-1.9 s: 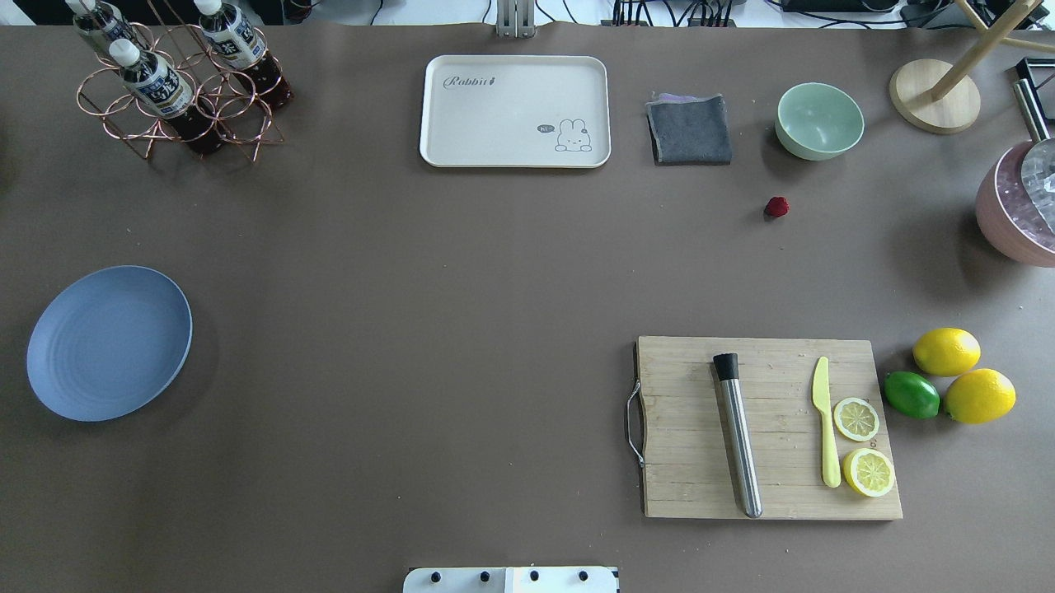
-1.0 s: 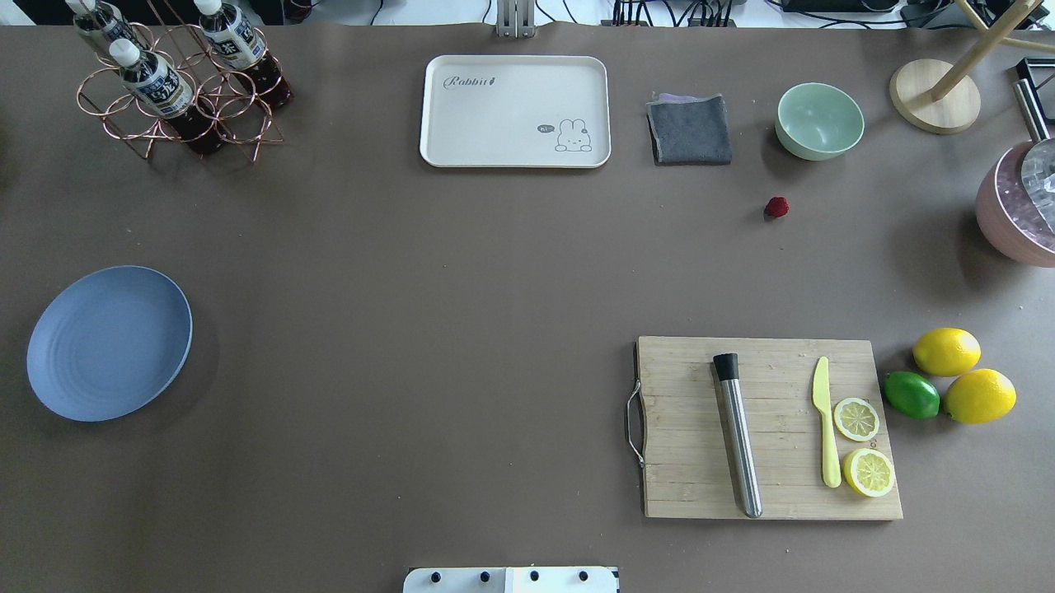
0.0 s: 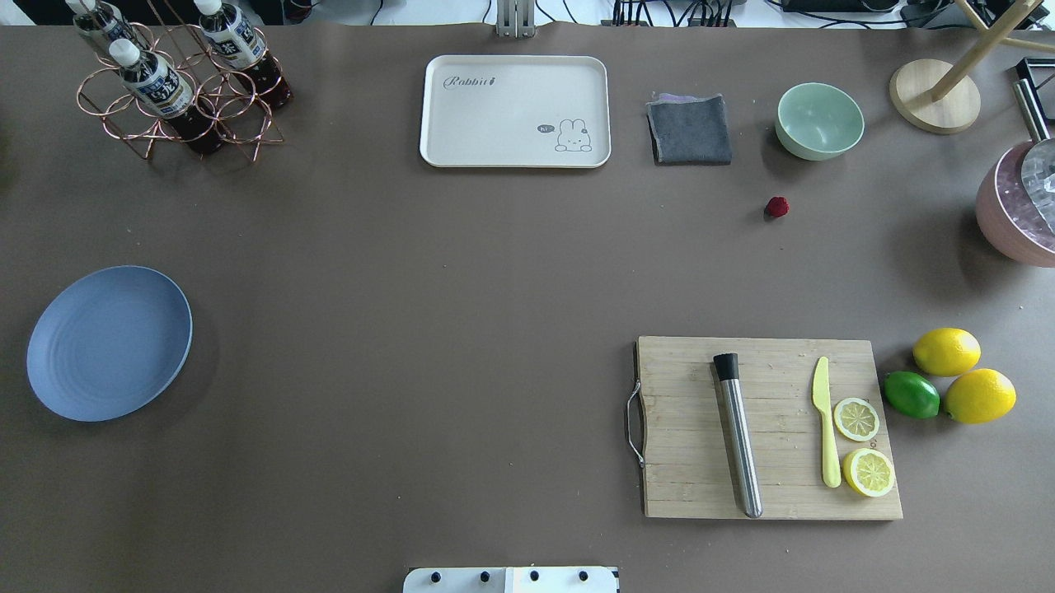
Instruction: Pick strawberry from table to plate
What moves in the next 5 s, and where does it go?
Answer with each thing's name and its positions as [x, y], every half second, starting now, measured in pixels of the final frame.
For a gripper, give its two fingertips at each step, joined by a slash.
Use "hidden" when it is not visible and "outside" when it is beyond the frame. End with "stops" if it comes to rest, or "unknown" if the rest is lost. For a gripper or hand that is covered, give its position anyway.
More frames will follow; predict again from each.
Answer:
blue plate: [109, 343] [109, 343] [109, 343] [109, 343] [109, 343] [122, 329] [188, 287] [287, 261] [370, 266] [440, 282] [453, 297]
robot's left gripper: outside outside outside outside/[45, 302] [30, 311]/[76, 310] [59, 318]/[78, 316] [110, 291]/[113, 291] [211, 280]/[214, 279] [306, 287]/[308, 286] [364, 309]/[366, 308] [385, 330]/[387, 329]
robot's right gripper: outside outside outside outside outside [1039, 203]/outside [942, 176]/[979, 161] [848, 175]/[888, 164] [781, 190]/[819, 185] [771, 200]/[808, 195] [767, 202]/[800, 197]

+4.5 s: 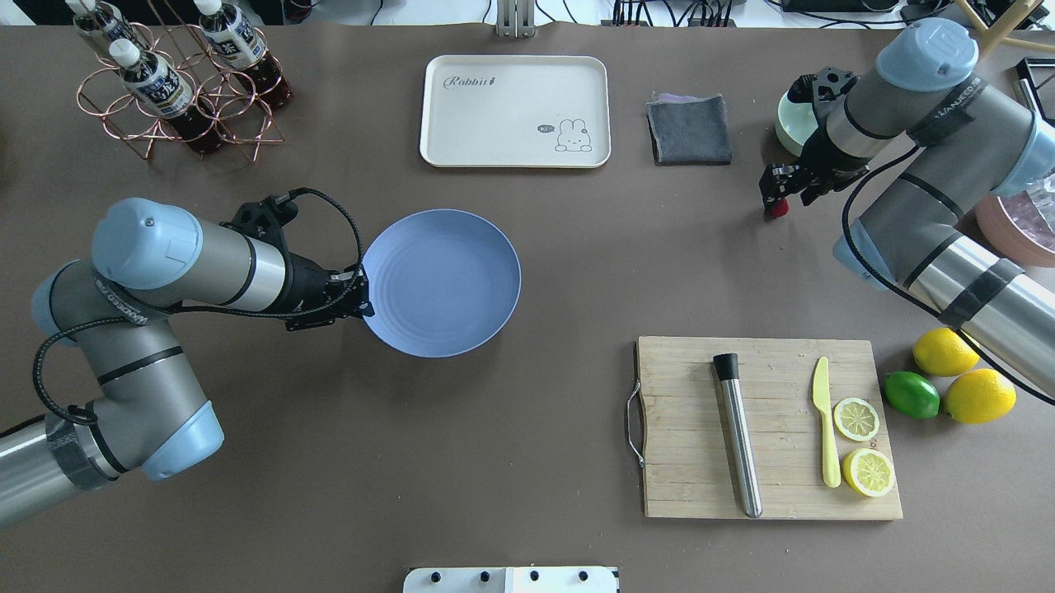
blue plate: [440, 282] [453, 297] [467, 312] [478, 324] stops
red strawberry: [776, 208] [776, 208] [776, 208] [774, 205] [750, 199] [648, 221] [551, 272] hidden hidden [485, 329] [485, 329]
robot's left gripper: [364, 309]/[366, 308] [385, 330]/[387, 329] [393, 342]/[395, 341] [403, 350]/[405, 349] [389, 353]/[418, 337] [321, 324]/[366, 299] [224, 297]/[271, 282] [171, 292]/[219, 279] [169, 291]/[217, 278] [136, 272]/[185, 257] outside/[13, 214]
robot's right gripper: [771, 200]/[808, 195] [767, 202]/[800, 197] [769, 205]/[797, 201] [773, 206]/[792, 203] [746, 191]/[764, 189] [643, 211]/[663, 211] [510, 293]/[532, 295] [467, 327]/[489, 329] [468, 329]/[496, 332] [484, 276]/[548, 283] [677, 178]/[744, 175]

